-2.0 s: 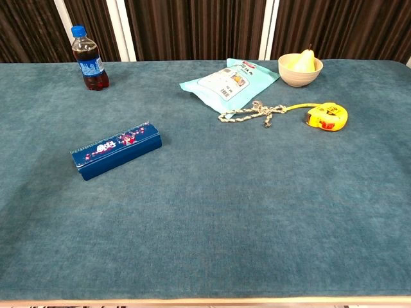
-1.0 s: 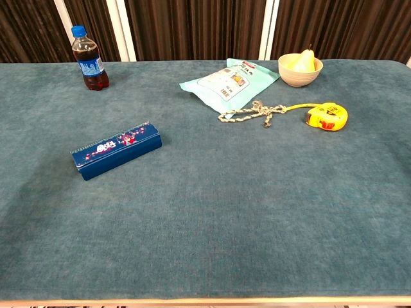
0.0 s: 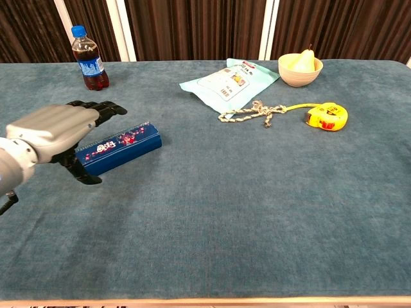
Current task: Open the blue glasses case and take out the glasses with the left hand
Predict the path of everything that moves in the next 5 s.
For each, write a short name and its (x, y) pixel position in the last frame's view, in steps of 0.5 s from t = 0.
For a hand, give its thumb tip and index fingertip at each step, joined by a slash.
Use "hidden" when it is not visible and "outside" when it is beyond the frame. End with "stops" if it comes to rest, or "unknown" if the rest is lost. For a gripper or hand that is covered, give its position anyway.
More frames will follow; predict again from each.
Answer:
blue glasses case: (116, 151) (116, 148) (115, 146) (115, 146) (115, 146) (115, 146) (116, 145) (116, 146) (119, 137) stops
left robot hand: (101, 181)/(126, 112) (99, 160)/(119, 96) (81, 149)/(101, 89) (81, 147)/(105, 94) (84, 149)/(112, 103) (87, 149)/(114, 107) (90, 143)/(115, 108) (92, 134)/(116, 110) (100, 116)/(118, 90) (103, 117)/(122, 78) (65, 151)/(92, 115)

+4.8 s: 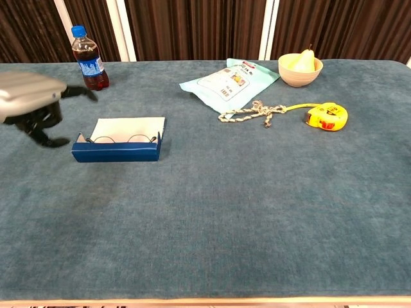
blue glasses case: (119, 140) (119, 140) (118, 142) (118, 154) (114, 165) (112, 167) (112, 167) (91, 176) (68, 197) (51, 216) (51, 216)
wire-rimmed glasses: (121, 143) (121, 143) (120, 144) (124, 154) (127, 161) (127, 162) (127, 162) (110, 165) (80, 180) (55, 193) (55, 193)
left robot hand: (69, 141)/(96, 100) (60, 167)/(85, 138) (64, 171)/(85, 144) (76, 185)/(98, 162) (111, 185)/(140, 155) (129, 175)/(171, 133) (137, 153)/(168, 135) (109, 143)/(134, 137) (56, 160)/(83, 152) (19, 175)/(47, 162) (47, 173)/(66, 158)

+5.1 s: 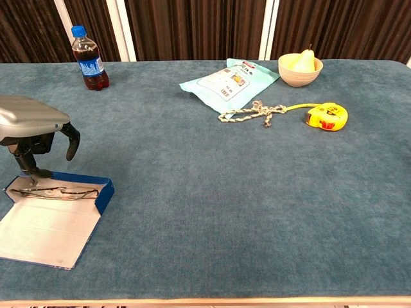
blue glasses case: (51, 216) (51, 216) (50, 217) (54, 207) (70, 176) (77, 160) (80, 154) (80, 146) (85, 147) stops
wire-rimmed glasses: (55, 193) (55, 193) (54, 194) (56, 184) (71, 156) (69, 170) (70, 169) (71, 162) (74, 158) stops
left robot hand: (51, 174)/(69, 160) (58, 183)/(70, 169) (61, 186)/(69, 172) (64, 176)/(70, 163) (77, 148)/(81, 137) (82, 134)/(86, 123) (84, 128)/(87, 117) (81, 120)/(83, 108) (79, 124)/(92, 99) (58, 147)/(67, 133) (66, 153)/(71, 145)

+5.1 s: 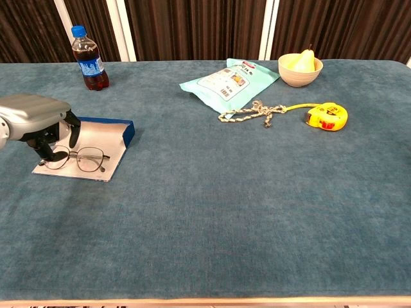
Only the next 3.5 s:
wire-rimmed glasses: (74, 158) (74, 158) (74, 158) (76, 160) (98, 162) (144, 169) (171, 174) (171, 175)
left robot hand: (67, 154)/(71, 147) (77, 151)/(80, 146) (74, 153)/(76, 148) (78, 155)/(78, 153) (100, 157)/(100, 154) (144, 167)/(148, 156) (148, 164)/(163, 133) (118, 148)/(140, 101)

